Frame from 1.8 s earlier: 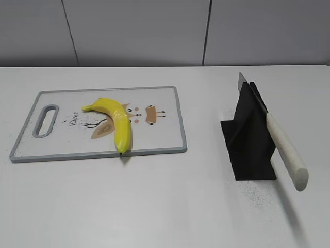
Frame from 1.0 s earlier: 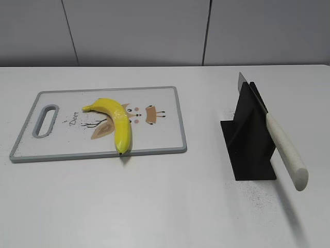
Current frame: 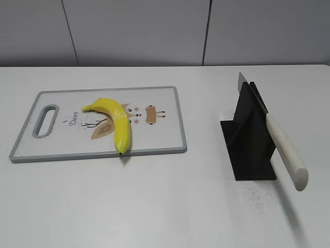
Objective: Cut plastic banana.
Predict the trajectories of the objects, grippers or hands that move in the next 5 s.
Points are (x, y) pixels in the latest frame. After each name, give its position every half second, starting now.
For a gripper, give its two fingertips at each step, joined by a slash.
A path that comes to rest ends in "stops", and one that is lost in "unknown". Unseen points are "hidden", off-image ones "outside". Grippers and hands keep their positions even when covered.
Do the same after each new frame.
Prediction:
white-handled knife: (274, 130) (274, 130) (274, 130) (274, 130) (274, 130) (275, 128) (284, 110) (293, 57) (264, 25) (212, 10) (166, 32)
robot's left gripper: outside outside outside outside outside outside outside outside outside outside outside/(6, 41)
robot's right gripper: outside outside outside (276, 152)/(314, 153) (263, 177)/(292, 178) (272, 177)/(284, 178) (282, 148)/(295, 149) (301, 95)/(316, 96) (297, 50)/(309, 47) (243, 31)/(249, 25) (210, 48)/(211, 41)

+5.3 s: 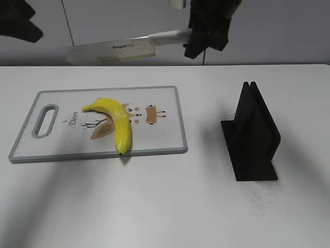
white-handled knife: (143, 47) (131, 55) (130, 58) (130, 58) (130, 58) (133, 78) (137, 94) (138, 93) (136, 68) (142, 51) (152, 35)
robot's left gripper: (30, 14)/(37, 41) (71, 53)/(72, 74) (73, 57)/(74, 66) (73, 57)/(75, 79) (75, 70)/(75, 71) (78, 79)/(78, 79) (93, 116)/(93, 116) (89, 97)/(89, 97) (80, 72)/(80, 72) (82, 53)/(88, 80) (38, 19)/(58, 41)
robot's right gripper: (189, 55)/(188, 48) (171, 60)/(170, 54) (171, 62)/(171, 55) (172, 62)/(171, 55) (173, 61)/(172, 54) (175, 73)/(175, 66) (181, 119)/(181, 113) (181, 93)/(181, 87) (181, 71)/(181, 64) (179, 69)/(180, 63) (182, 52)/(184, 46)

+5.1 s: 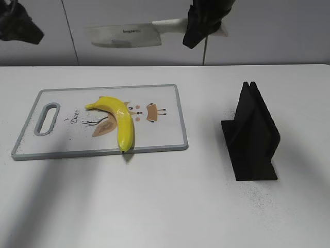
white-handled knife: (154, 33) (174, 5) (203, 15) (234, 31) (261, 59) (288, 84) (300, 90) (287, 91) (282, 94) (276, 108) (272, 117)
robot's left gripper: (23, 22)/(45, 42) outside outside outside stops
robot's right gripper: (186, 46)/(188, 40) (196, 12)/(204, 8) (215, 22)/(225, 21) (243, 40)/(254, 39) (274, 84)/(286, 84) (303, 129)/(317, 129) (324, 120)/outside (283, 117)/(295, 118) (280, 121)/(292, 122) (276, 131)/(288, 132) (273, 141)/(286, 142)

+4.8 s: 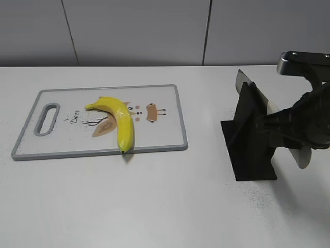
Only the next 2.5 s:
robot's right gripper: (274, 141)/(286, 142) (254, 142)/(295, 146) (278, 74)/(321, 68) outside outside outside

